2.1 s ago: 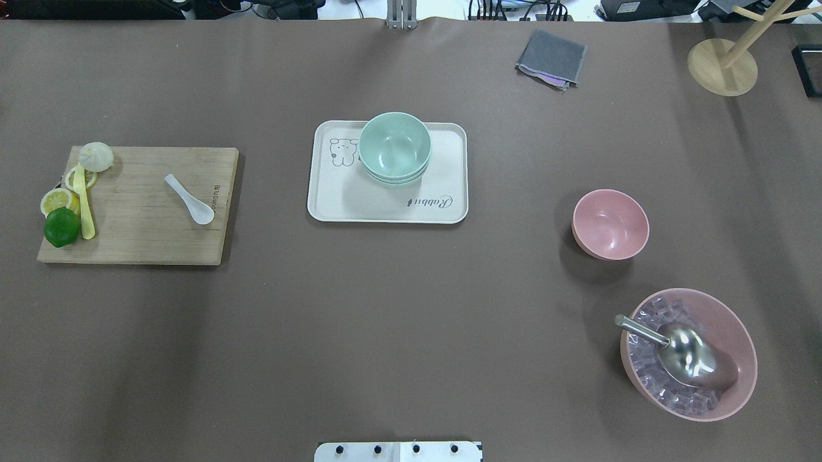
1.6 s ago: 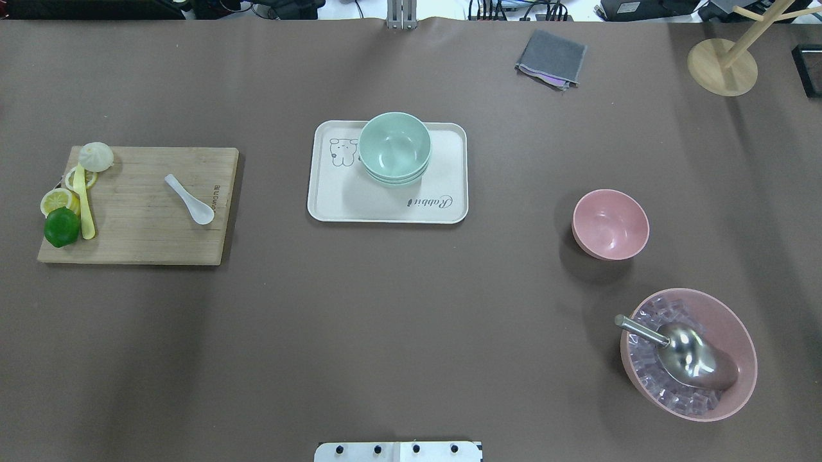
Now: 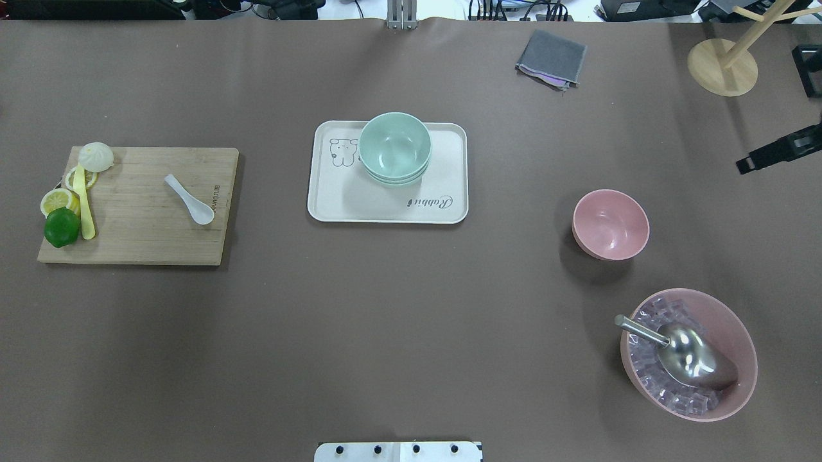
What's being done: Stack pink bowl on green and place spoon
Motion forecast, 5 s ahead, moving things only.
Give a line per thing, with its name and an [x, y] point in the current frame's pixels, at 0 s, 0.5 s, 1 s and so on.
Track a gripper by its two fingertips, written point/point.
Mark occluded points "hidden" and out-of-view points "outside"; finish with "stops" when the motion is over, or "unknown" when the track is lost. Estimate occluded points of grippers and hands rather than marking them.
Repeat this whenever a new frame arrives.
small pink bowl: [610, 225] [610, 225] [610, 225] [607, 219] [585, 198] [533, 156] [466, 130] [407, 121] [392, 129] [392, 137] [392, 143]
robot's right gripper: [742, 167]/[784, 152] [645, 184]/[689, 173] [618, 204]/[646, 200] [625, 209]/[639, 207] [630, 198]/[632, 197] [574, 151]/[576, 151] [500, 128]/[503, 128] [441, 123]/[443, 123] [427, 134]/[430, 135] [427, 141]/[429, 142] [426, 147]/[428, 147]

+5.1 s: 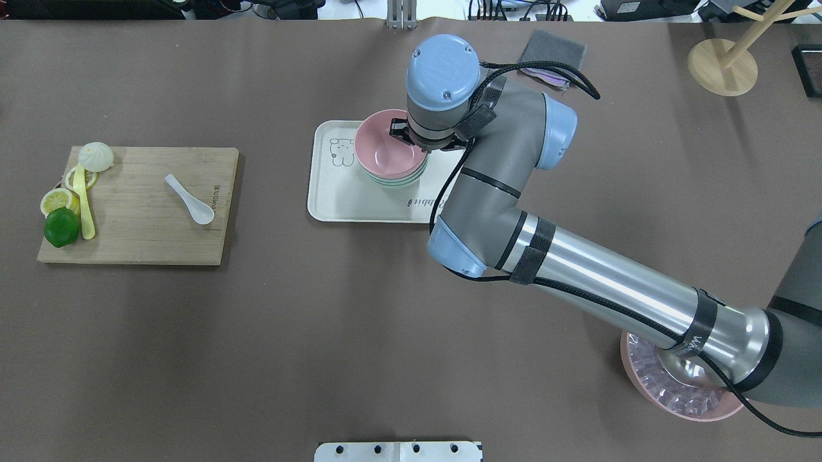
white soup spoon: [193, 203] [193, 203] [193, 203] [193, 203] [193, 203] [193, 203] [193, 203] [193, 203] [193, 203] [194, 204] [210, 193]
robot's left gripper: outside outside outside outside [39, 133]/[90, 127] [104, 172]/[152, 156] [150, 181]/[192, 161] [164, 187]/[196, 170] [170, 186]/[194, 174] [176, 186]/[191, 178] [186, 181]/[193, 177]
robot's right gripper: [426, 146]/[428, 147] [416, 135]/[435, 138] [414, 118]/[460, 126] [496, 83]/[544, 87] [654, 81]/[700, 74] [788, 115]/outside outside outside stops

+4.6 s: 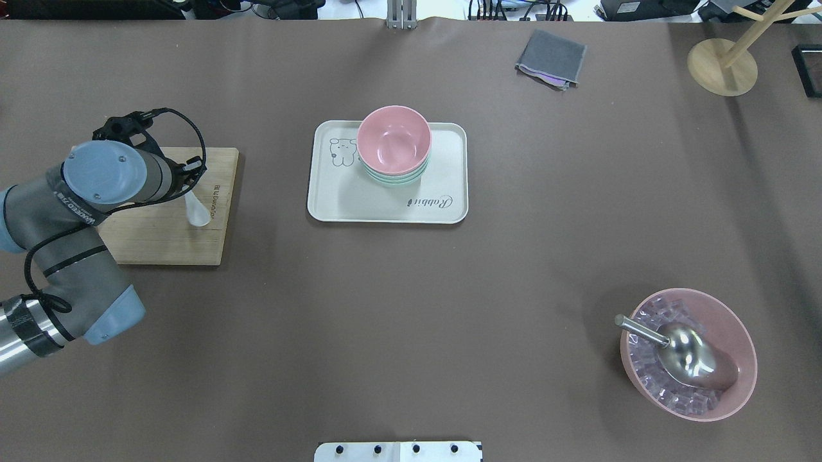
white soup spoon: [194, 204] [217, 188] [253, 164] [324, 124] [373, 127] [388, 150] [386, 150] stops
robot's left gripper: [179, 185]/[190, 179] [191, 178]/[199, 174] [237, 142]/[244, 138] [300, 104]/[307, 98] [350, 106]/[356, 101] [370, 129]/[377, 124] [370, 137]/[386, 126] [358, 144]/[397, 118] [291, 147]/[341, 135] [104, 115]/[164, 129] outside

